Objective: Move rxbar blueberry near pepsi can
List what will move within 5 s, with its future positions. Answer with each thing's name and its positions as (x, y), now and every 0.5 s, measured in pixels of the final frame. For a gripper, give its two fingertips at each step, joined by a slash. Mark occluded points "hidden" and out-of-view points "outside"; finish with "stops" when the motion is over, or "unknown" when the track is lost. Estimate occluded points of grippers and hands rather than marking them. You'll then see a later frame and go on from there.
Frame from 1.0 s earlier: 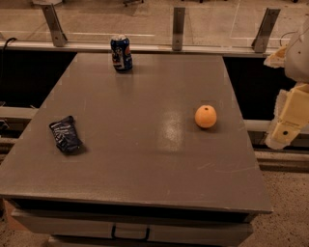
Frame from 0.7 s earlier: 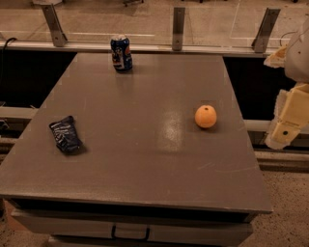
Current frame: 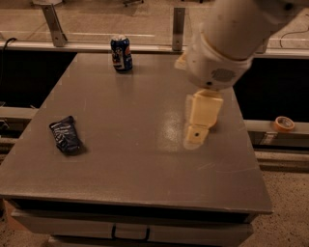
dark blue rxbar blueberry snack bar: (66, 135) (66, 135) (66, 135) (66, 135) (66, 135) (66, 135) (66, 135) (70, 125) (74, 115) (83, 84) (90, 67)
robot gripper with yellow fingers: (192, 145)/(177, 65) (136, 151)/(118, 70) (124, 148)/(108, 70) (93, 143)/(80, 77) (77, 147)/(64, 84) (66, 149)/(55, 96) (56, 144)/(51, 116) (59, 132)/(56, 114) (61, 120)/(60, 112) (69, 86)/(68, 78) (76, 68)/(74, 59)

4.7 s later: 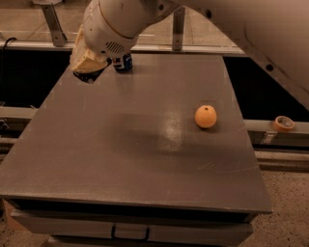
dark blue rxbar blueberry snack bar: (89, 69) (91, 66) (102, 57) (118, 49) (133, 45) (137, 50) (140, 55) (142, 58) (141, 66) (140, 73) (140, 73)
robot gripper with yellow fingers: (74, 70)/(72, 61) (77, 67)/(75, 58) (90, 57)/(89, 50) (108, 48)/(106, 41) (125, 44)/(123, 37) (128, 49)/(127, 42) (132, 54)/(131, 48) (134, 58)/(133, 51) (134, 64)/(131, 50) (137, 75)/(128, 43) (148, 77)/(141, 21)

